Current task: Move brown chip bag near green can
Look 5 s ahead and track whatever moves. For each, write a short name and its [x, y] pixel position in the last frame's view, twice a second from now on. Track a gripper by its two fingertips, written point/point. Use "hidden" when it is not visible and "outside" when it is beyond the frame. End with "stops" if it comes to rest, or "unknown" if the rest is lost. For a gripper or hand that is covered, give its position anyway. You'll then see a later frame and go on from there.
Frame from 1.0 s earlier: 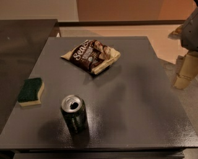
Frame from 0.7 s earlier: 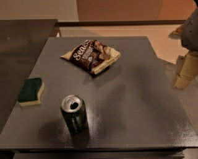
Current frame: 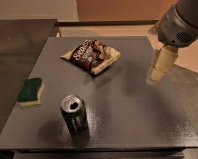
brown chip bag: [92, 57] [92, 57] [92, 57] [92, 57] [92, 57] [90, 55] [89, 53] [91, 52] [97, 52] [102, 60] [105, 69]
robot gripper: [150, 83]/[148, 32] [131, 76]/[133, 29] [116, 71]/[119, 30] [105, 68]/[109, 31] [99, 66]/[103, 34] [100, 64]/[103, 40] [102, 59]/[103, 46] [105, 54]/[105, 49] [111, 51]/[110, 47] [116, 58]/[115, 53] [120, 67]/[118, 61]

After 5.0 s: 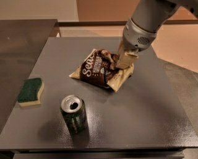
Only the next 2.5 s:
brown chip bag: [105, 69] [107, 75] [110, 80] [111, 85] [110, 90] [110, 93]
robot gripper: [120, 67]/[118, 61] [123, 74]/[122, 67] [126, 80]/[125, 74] [128, 86]/[127, 79] [128, 92]/[126, 85] [127, 96]/[126, 88]

